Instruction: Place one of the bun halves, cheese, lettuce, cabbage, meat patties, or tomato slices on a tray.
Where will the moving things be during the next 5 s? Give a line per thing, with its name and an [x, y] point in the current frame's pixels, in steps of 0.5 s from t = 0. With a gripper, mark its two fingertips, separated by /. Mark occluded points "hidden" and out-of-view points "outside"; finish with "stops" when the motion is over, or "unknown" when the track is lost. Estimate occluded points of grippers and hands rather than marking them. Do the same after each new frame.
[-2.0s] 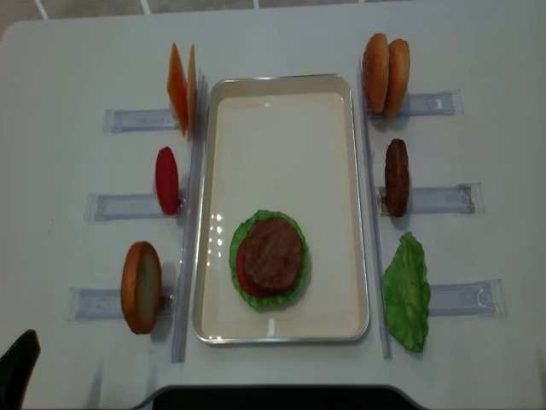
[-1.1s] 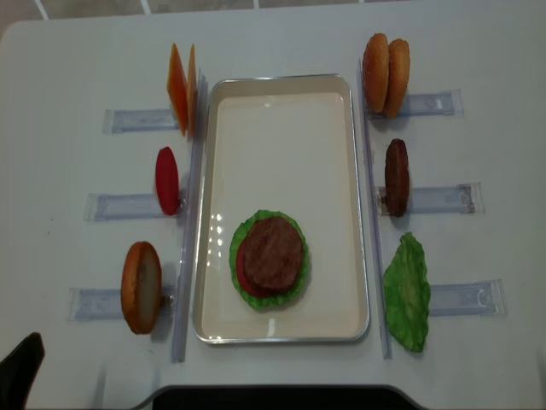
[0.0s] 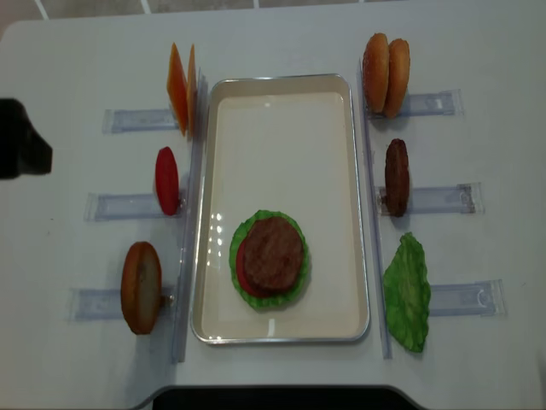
black robot gripper: [0, 178]/[49, 171] [24, 132]/[73, 127] [48, 87]/[97, 83] [72, 42]/[120, 38] [122, 57]/[169, 52] [165, 77]/[210, 70] [172, 71]/[216, 62] [180, 75]/[223, 67] [182, 88]/[223, 83] [178, 94]/[212, 94] [185, 94]/[198, 94]

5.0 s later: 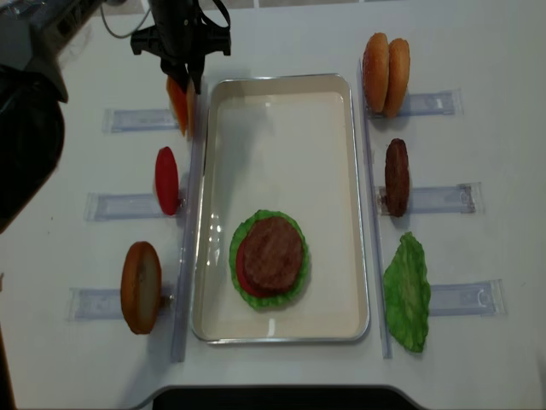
orange cheese slice: [190, 92] [189, 91] [188, 66] [187, 40] [195, 30] [228, 71] [245, 143] [261, 204] [270, 237] [272, 246] [273, 252]
black robot gripper: [185, 94]/[199, 94] [185, 90]/[193, 90] [182, 61]/[189, 61] [179, 31]/[186, 32] [185, 21]/[191, 21] [218, 72]/[225, 70] [234, 147]/[241, 143] [248, 207]/[254, 202] [257, 241]/[262, 236] [259, 249]/[266, 243] [260, 253]/[266, 248]

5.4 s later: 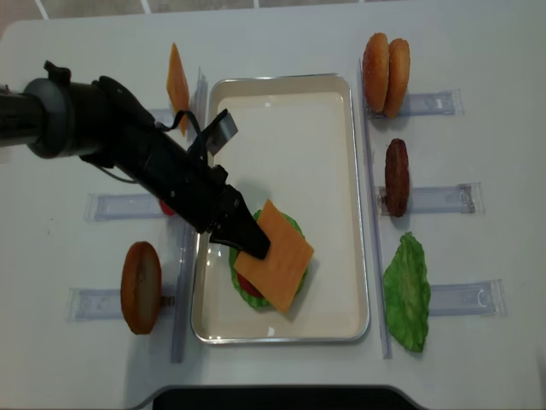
black robot gripper: [260, 257]/[267, 252] [258, 258]/[265, 252] [256, 258]/[263, 253] [255, 248]/[264, 242] [249, 246]/[267, 239] [238, 234]/[257, 230] [212, 210]/[236, 210] [161, 172]/[194, 176] [101, 161]/[140, 161] [41, 149]/[86, 145] [1, 152]/[48, 146]

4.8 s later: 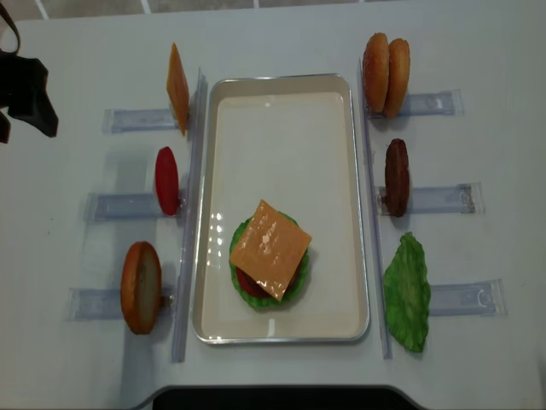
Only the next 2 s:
black robot gripper: [5, 143]/[54, 136] [0, 188]/[35, 182] [0, 258]/[29, 255] [0, 301]/[47, 306] [0, 319]/[55, 325]

